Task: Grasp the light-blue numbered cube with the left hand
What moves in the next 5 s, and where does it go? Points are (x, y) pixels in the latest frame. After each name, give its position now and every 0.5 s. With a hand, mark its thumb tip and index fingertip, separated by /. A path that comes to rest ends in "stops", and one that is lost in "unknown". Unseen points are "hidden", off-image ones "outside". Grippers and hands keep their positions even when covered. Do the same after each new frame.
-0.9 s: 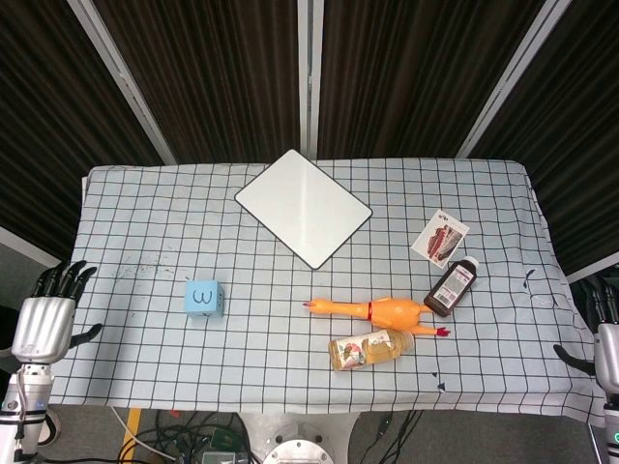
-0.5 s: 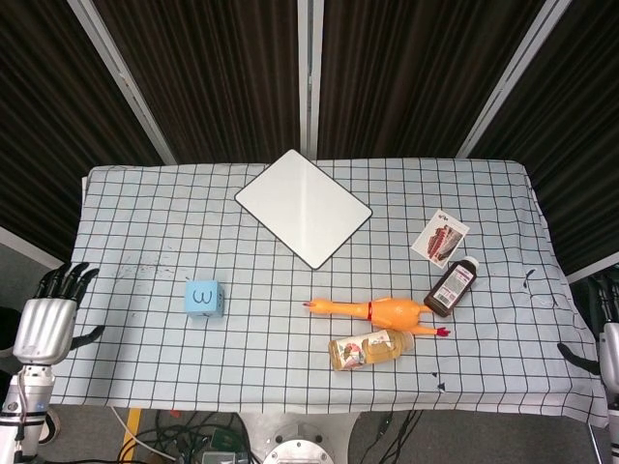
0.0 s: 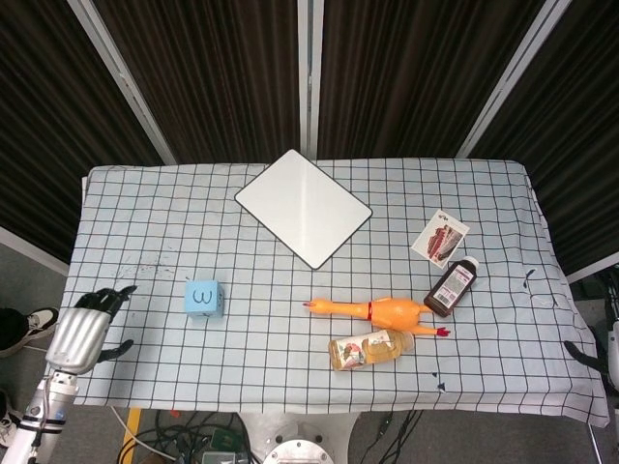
light-blue numbered cube: (204, 299) (204, 299) (204, 299) (201, 295) (198, 288) (197, 280) (198, 276) (198, 276) (198, 276) (199, 279) (196, 289)
left robot hand: (133, 341)/(136, 286) (165, 354)/(184, 327) (177, 345)/(194, 321) (177, 332)/(192, 311) (168, 316)/(182, 295) (164, 294)/(179, 276) (167, 276)/(181, 260) (170, 263)/(185, 247) (186, 261)/(200, 247) (200, 270)/(212, 260) (203, 290)/(213, 283)

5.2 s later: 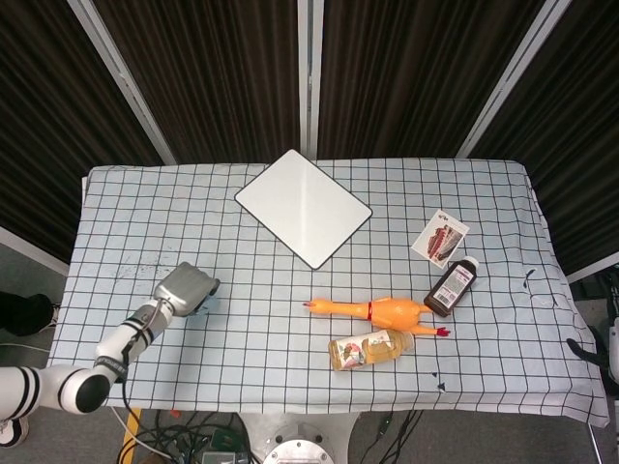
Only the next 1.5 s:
left robot hand: (202, 301)/(213, 294) (195, 314)/(206, 308) (177, 304)/(188, 299) (157, 288)/(169, 280)

